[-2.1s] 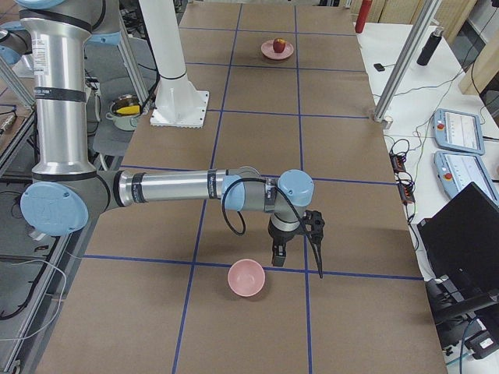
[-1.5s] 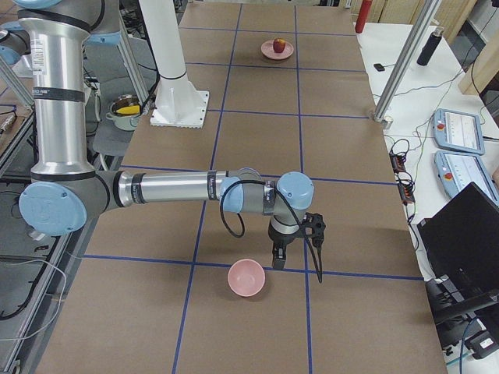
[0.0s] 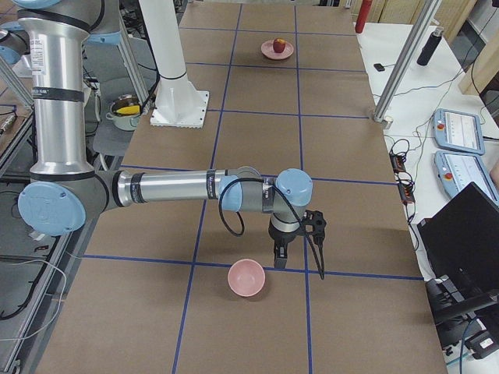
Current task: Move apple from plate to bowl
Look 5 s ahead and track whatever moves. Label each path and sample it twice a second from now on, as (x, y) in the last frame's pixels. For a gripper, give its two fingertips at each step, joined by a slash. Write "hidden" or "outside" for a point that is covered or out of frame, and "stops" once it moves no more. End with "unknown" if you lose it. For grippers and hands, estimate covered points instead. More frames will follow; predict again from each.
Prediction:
pink bowl: (246, 277) (246, 277) (246, 277) (246, 277) (246, 277) (246, 277) (246, 277) (249, 275) (259, 266) (275, 248) (286, 227)
robot's left gripper: outside outside/(291, 3) (292, 2)/(291, 9) (293, 3)/(291, 10) (293, 3)/(291, 10) (293, 3)/(292, 10) (293, 3)/(292, 10) (292, 6)/(292, 13) (289, 13)/(289, 19) (285, 20)/(285, 28) (281, 30)/(281, 38)
robot's right gripper: (277, 237)/(277, 264) (267, 240)/(265, 267) (257, 252)/(259, 280) (251, 274)/(255, 303) (249, 283)/(253, 312) (246, 283)/(249, 311) (245, 283)/(248, 306) (248, 292)/(248, 293) (260, 279)/(260, 280) (277, 262)/(277, 263) (290, 244)/(290, 246)

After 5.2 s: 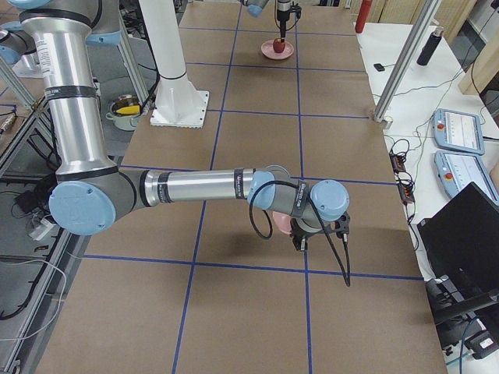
pink bowl: (290, 219) (289, 207) (294, 185) (299, 161) (303, 137) (301, 125) (298, 113) (295, 106) (292, 104) stops
robot's left gripper: (280, 32)/(281, 40) (280, 34)/(280, 42) (279, 36)/(279, 44) (278, 38)/(278, 45) (278, 39)/(278, 47) (278, 40)/(278, 46) (282, 37)/(283, 43) (284, 35)/(284, 41) (285, 36)/(287, 42) (283, 42)/(285, 48) (281, 46)/(283, 53)
robot's right gripper: (293, 234)/(293, 235) (292, 222)/(292, 223) (295, 212)/(295, 213) (302, 181)/(302, 182) (303, 150)/(303, 151) (300, 129)/(300, 130) (294, 121)/(294, 121) (295, 117)/(295, 117) (293, 116)/(293, 116) (288, 112)/(288, 113) (290, 109)/(289, 115)

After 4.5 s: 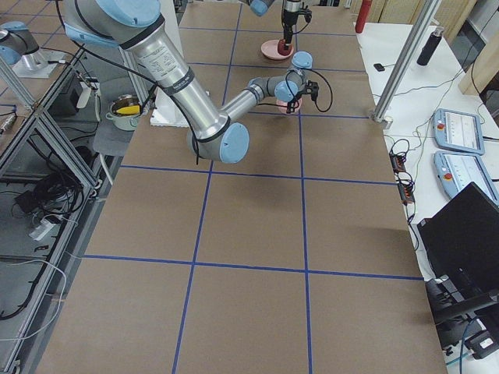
red apple: (285, 48) (283, 53) (282, 60) (287, 73) (291, 90) (290, 100) (289, 105) stops
robot's left gripper: (283, 42)/(285, 48) (281, 46)/(283, 53) (280, 55)/(282, 61) (287, 68)/(290, 74) (289, 85)/(293, 92) (287, 96)/(290, 104) (288, 100)/(291, 108) (290, 97)/(293, 107) (290, 87)/(292, 96) (291, 59)/(290, 68) (286, 32)/(285, 41)
robot's right gripper: (288, 112)/(288, 113) (290, 109)/(289, 115) (303, 98)/(301, 113) (312, 111)/(309, 127) (315, 129)/(313, 146) (312, 134)/(310, 152) (311, 135)/(310, 153) (312, 136)/(310, 154) (316, 145)/(316, 164) (313, 174)/(317, 194) (303, 212)/(308, 236)

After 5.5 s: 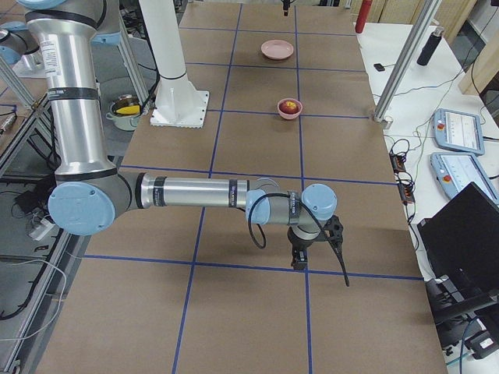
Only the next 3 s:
robot's left gripper: (286, 6)/(284, 14) outside/(281, 1) outside/(279, 4) outside stops
robot's right gripper: (292, 237)/(295, 263) (293, 246)/(296, 273) (287, 242)/(288, 270) (282, 244)/(282, 272) stops

